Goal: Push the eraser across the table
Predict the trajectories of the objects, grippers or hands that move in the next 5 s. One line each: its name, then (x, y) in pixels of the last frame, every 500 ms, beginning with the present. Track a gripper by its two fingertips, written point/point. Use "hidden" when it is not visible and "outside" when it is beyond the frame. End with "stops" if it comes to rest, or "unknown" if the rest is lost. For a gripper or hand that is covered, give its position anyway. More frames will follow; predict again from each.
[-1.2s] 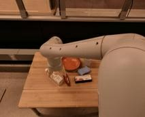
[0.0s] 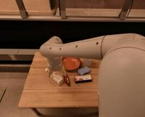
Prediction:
robot's right gripper: (50, 77)/(65, 75) (50, 77)/(65, 75) (51, 77)/(64, 75) (56, 76)/(59, 76) (64, 66)/(65, 65) (66, 63)/(67, 63) (79, 66)/(80, 66) (81, 68)/(82, 68) (80, 72)/(81, 72) (81, 72)/(82, 72) (81, 73)/(82, 73)

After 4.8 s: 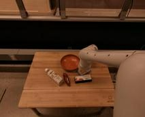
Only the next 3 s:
black and white eraser: (83, 79) (83, 79) (83, 79) (84, 80) (86, 83) (87, 85) (87, 85)
robot's right gripper: (81, 73)/(82, 73) (79, 72)/(80, 72) (77, 73)/(77, 73) (76, 75)/(77, 75) (79, 79)/(80, 79) (86, 87)/(87, 87) (83, 77)/(84, 77)

